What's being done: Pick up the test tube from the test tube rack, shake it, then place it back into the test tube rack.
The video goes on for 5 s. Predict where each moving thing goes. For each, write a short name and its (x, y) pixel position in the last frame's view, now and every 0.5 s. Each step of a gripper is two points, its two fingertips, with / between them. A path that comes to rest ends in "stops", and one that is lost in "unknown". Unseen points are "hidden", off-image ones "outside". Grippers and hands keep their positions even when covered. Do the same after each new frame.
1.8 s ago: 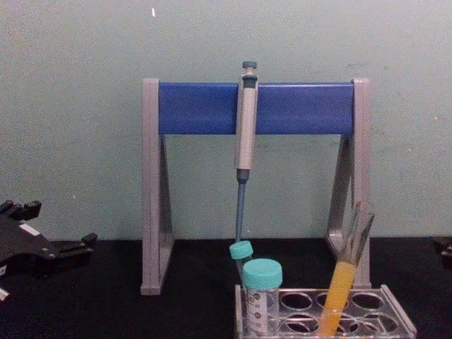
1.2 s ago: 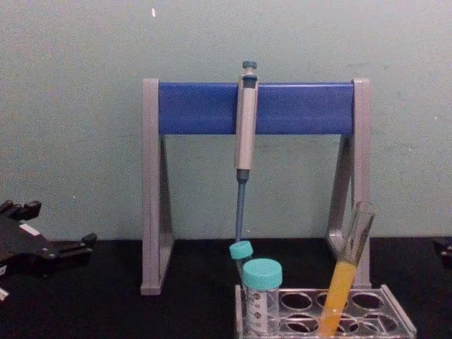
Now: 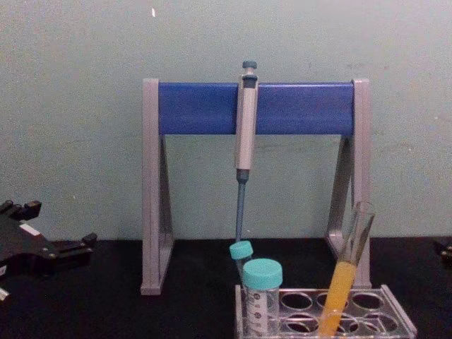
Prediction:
robot's right gripper: (441, 243)/outside (431, 261)/outside (425, 284)/outside (388, 294)/(434, 254) (349, 298)/(394, 257) (324, 284)/(370, 247) (315, 270)/(360, 238) (309, 268)/(353, 236) (306, 266)/(350, 234) (311, 261)/(344, 238) (324, 254)/(336, 246)

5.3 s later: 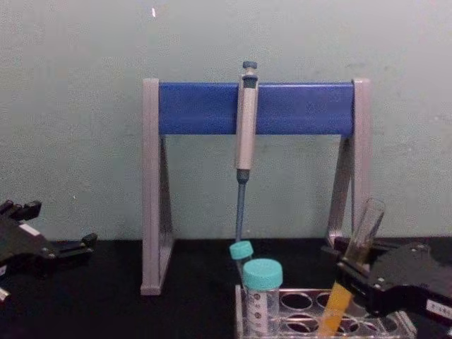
glass test tube with orange liquid: (347, 277) (346, 271) (347, 249) (351, 233) (354, 218) (356, 203) (355, 196) (354, 188) (348, 188) (342, 188) (344, 189)
robot's right gripper: (325, 253)/(335, 246) (323, 249)/(333, 241) (322, 231)/(332, 223) (331, 202)/(341, 195) (333, 185)/(343, 179) (331, 185)/(341, 178) (313, 187)/(324, 181) (330, 167)/(340, 161) (356, 177)/(367, 170) (301, 187)/(312, 179) (322, 167)/(332, 161)

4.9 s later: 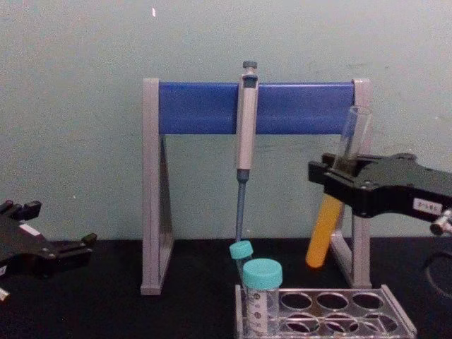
glass test tube with orange liquid: (338, 188) (372, 194) (384, 194) (382, 191) (379, 187) (390, 190) (396, 196) (395, 208) (394, 221) (393, 235) (389, 245)
robot's right gripper: (314, 168)/(325, 162) (357, 173)/(367, 167) (331, 193)/(342, 185) (301, 172)/(312, 166) (348, 164)/(360, 158) (365, 167)/(377, 161) (371, 176)/(382, 169) (369, 190)/(380, 184) (367, 201)/(378, 195) (368, 212)/(379, 206) (364, 224)/(375, 218)

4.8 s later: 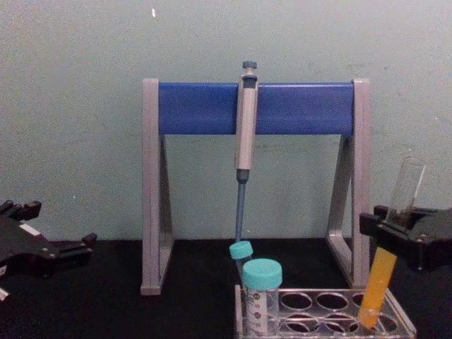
glass test tube with orange liquid: (391, 244) (386, 248) (383, 254) (381, 261) (381, 265) (381, 266) (380, 269) (379, 278) stops
robot's right gripper: (366, 221)/(377, 215) (362, 225)/(373, 219) (360, 229)/(370, 223) (355, 239)/(366, 234) (358, 244)/(368, 238) (358, 244)/(368, 239) (355, 245)/(370, 238) (343, 250)/(378, 232) (344, 249)/(389, 225) (367, 253)/(414, 227) (391, 219)/(441, 194)

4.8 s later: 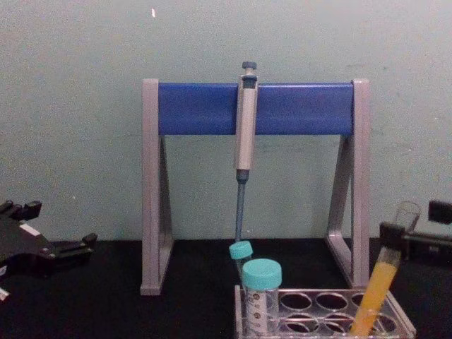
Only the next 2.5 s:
robot's right gripper: (385, 235)/(433, 210) (401, 191)/outside (422, 136)/outside (430, 175)/outside (421, 227)/outside (419, 239)/outside

